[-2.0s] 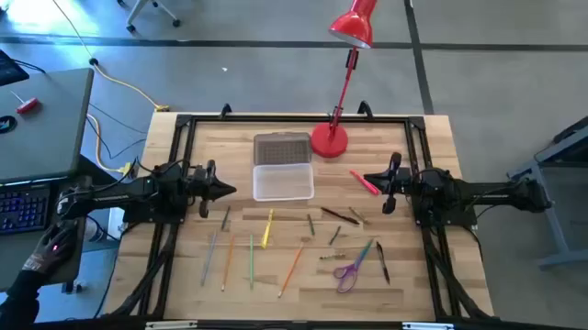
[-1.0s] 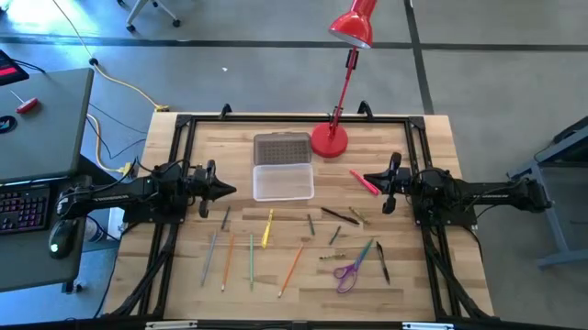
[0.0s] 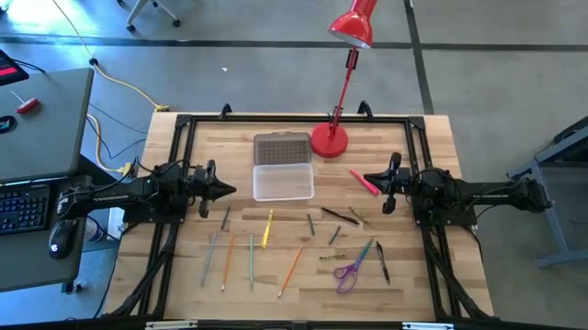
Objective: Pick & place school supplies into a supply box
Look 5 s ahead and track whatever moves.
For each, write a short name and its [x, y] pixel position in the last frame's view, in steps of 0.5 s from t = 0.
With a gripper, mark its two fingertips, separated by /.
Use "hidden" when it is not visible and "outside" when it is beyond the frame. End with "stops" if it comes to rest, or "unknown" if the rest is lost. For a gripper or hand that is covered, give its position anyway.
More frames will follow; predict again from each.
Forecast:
pink pen: [365, 182] [365, 182] [365, 182] [365, 182] [365, 182] [365, 182] [365, 182] [365, 182] [365, 182] [357, 183] [316, 183]
robot's left gripper: [236, 190]/[236, 191] [236, 190]/[236, 191] [236, 190]/[236, 191] [234, 173]/[234, 175] [228, 154]/[228, 155] [226, 152]/[227, 153] [220, 144]/[221, 145] stops
robot's right gripper: [363, 177]/[363, 177] [363, 177]/[363, 177] [363, 177]/[363, 177] [363, 177]/[363, 177] [365, 171]/[365, 171] [368, 162]/[368, 162] [361, 173]/[364, 168] [364, 179]/[368, 174] [362, 183]/[366, 178] [364, 183]/[365, 182] [326, 169]/[326, 168]

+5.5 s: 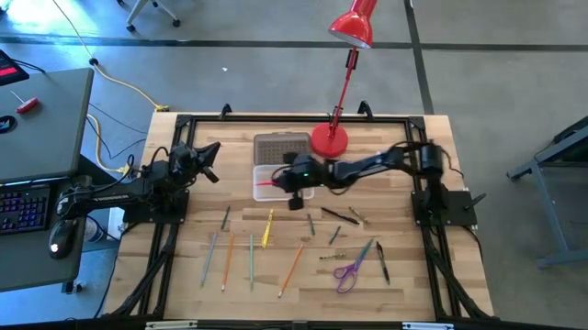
olive crayon: [358, 215] [358, 215] [358, 215] [358, 215] [358, 215] [358, 215] [358, 215] [353, 208] [328, 189] [295, 182] [284, 188]
robot's right gripper: [273, 183]/[273, 182] [276, 177]/[276, 175] [276, 179]/[275, 174] [313, 192]/[312, 186] [354, 210]/[355, 204] [355, 212]/[357, 207] [353, 212]/[356, 207] [353, 209]/[353, 208] [317, 177]/[317, 176] [289, 186]/[289, 186] [277, 191]/[277, 190]

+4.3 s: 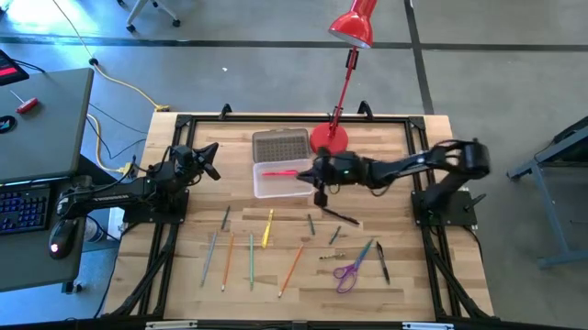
pink pen: [280, 173] [280, 173] [281, 182] [281, 191] stops
olive crayon: [303, 178] [284, 189] stops
robot's left gripper: [217, 143]/[218, 144] [217, 144]/[218, 144] [218, 144]/[219, 145] [223, 150]/[224, 151] [223, 145]/[224, 146] [226, 133]/[227, 135] [232, 155]/[232, 157] [222, 198]/[226, 200] [226, 217]/[230, 220] [224, 212]/[229, 215] [224, 211]/[225, 212]
robot's right gripper: [296, 180]/[297, 179] [278, 190]/[278, 190] [277, 189]/[277, 186] [275, 184]/[276, 179] [278, 182]/[278, 176] [280, 183]/[280, 178] stops

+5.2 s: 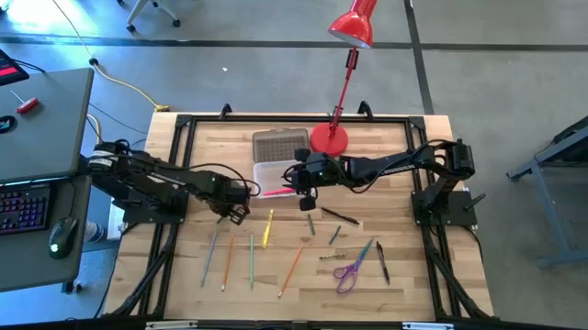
dark gray crayon: [226, 214] hidden hidden hidden [281, 189] stops
black pen: [340, 215] [340, 215] [340, 215] [340, 215] [340, 215] [340, 215] [333, 211] [315, 201] [297, 190] [286, 184] [286, 184]
robot's left gripper: [228, 208]/[229, 209] [252, 186]/[253, 187] [278, 171]/[279, 173] [276, 171]/[278, 176] [290, 156]/[292, 162] [296, 142]/[298, 149] [268, 145]/[271, 151] [241, 140]/[246, 147] [228, 151]/[234, 157] [211, 163]/[218, 168] [219, 225]/[224, 228]
robot's right gripper: [283, 185]/[283, 179] [284, 186]/[283, 181] [305, 186]/[305, 181] [328, 192]/[329, 187] [333, 214]/[334, 209] [335, 215]/[337, 211] [332, 214]/[334, 210] [324, 206]/[325, 205] [288, 192]/[288, 192] [276, 183]/[276, 182] [279, 180]/[279, 176]

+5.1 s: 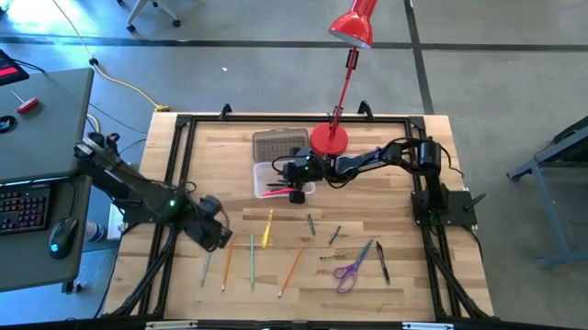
blue-gray pencil: [209, 258] [209, 258] [209, 258] [209, 257] [214, 240] [218, 224] [221, 218] [224, 212] [223, 212] [223, 214] hidden
robot's left gripper: [216, 230]/[222, 233] [209, 265]/[215, 267] [204, 263]/[211, 265] [205, 262]/[212, 264] [215, 235]/[218, 236] [221, 203]/[221, 203] [226, 192]/[234, 193] [226, 192]/[233, 193] [227, 195]/[234, 197] [228, 195]/[229, 195] [256, 182]/[256, 182]
robot's right gripper: [279, 181]/[279, 176] [278, 182]/[279, 176] [276, 194]/[276, 188] [276, 214]/[275, 207] [277, 231]/[276, 224] [277, 233]/[275, 226] [278, 235]/[276, 228] [279, 236]/[277, 229] [279, 237]/[278, 230] [289, 248]/[286, 241] [315, 243]/[314, 235]

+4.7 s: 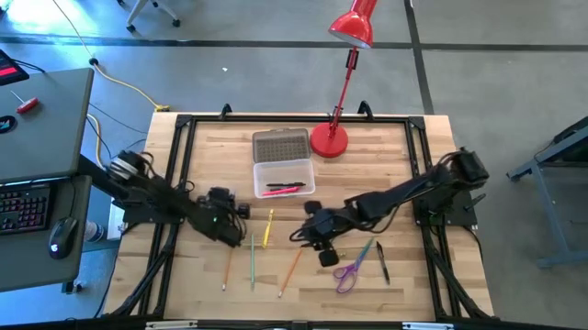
blue-gray pencil: [227, 214] hidden hidden [220, 176] stops
black and gray pen: [382, 262] [382, 262] [382, 262] [382, 262] [382, 262] hidden hidden hidden hidden [290, 176] hidden
robot's left gripper: [234, 195]/[234, 195] [277, 171]/[278, 171] [265, 162]/[266, 163] [230, 171]/[231, 171] [227, 177]/[228, 177] [227, 175]/[228, 175] [227, 173]/[228, 174] [227, 170]/[228, 171] stops
robot's right gripper: [301, 245]/[299, 238] [317, 248]/[316, 240] [326, 250]/[325, 242] [350, 246]/[351, 239] [389, 268]/[393, 263] [384, 276]/[389, 272] [385, 269]/[385, 269] [364, 228]/[365, 227] [314, 182]/[314, 181] [301, 178]/[301, 178] [301, 177]/[300, 171]

